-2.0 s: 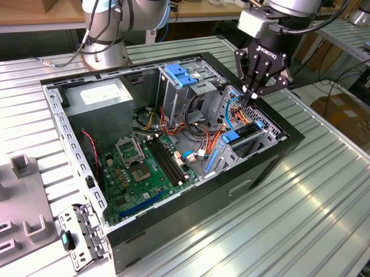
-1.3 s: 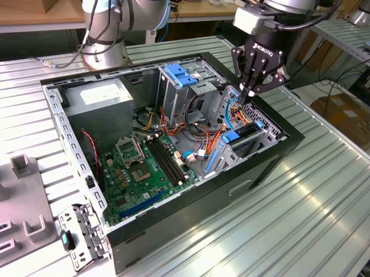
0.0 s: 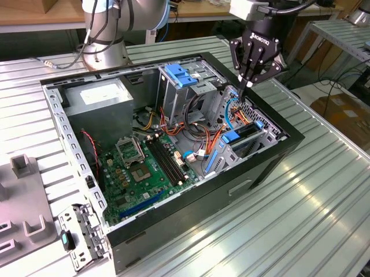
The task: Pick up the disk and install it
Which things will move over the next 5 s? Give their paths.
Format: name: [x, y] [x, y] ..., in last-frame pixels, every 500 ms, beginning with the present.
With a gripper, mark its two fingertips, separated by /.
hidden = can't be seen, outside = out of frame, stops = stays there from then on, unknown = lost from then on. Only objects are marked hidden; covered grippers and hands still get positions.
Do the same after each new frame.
gripper: [243, 93]/[243, 94] [242, 94]/[243, 94] [239, 93]/[242, 94] [239, 94]/[245, 97] [240, 97]/[245, 99] [238, 99]/[244, 102] [239, 101]/[242, 102] [240, 102]/[242, 103] [242, 108]/[244, 109] [240, 111]/[242, 112] [237, 112]/[239, 114]

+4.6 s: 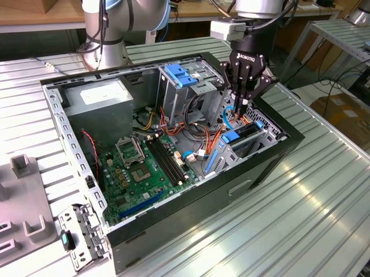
gripper: [239, 111]/[242, 112] [237, 112]/[239, 114] [237, 112]/[239, 114] [237, 112]/[239, 114] [236, 112]/[238, 113] [234, 111]/[236, 112] [236, 112]/[238, 114] [240, 116]/[242, 118] [242, 118]/[244, 120] [243, 121]/[245, 122] [243, 121]/[245, 123]

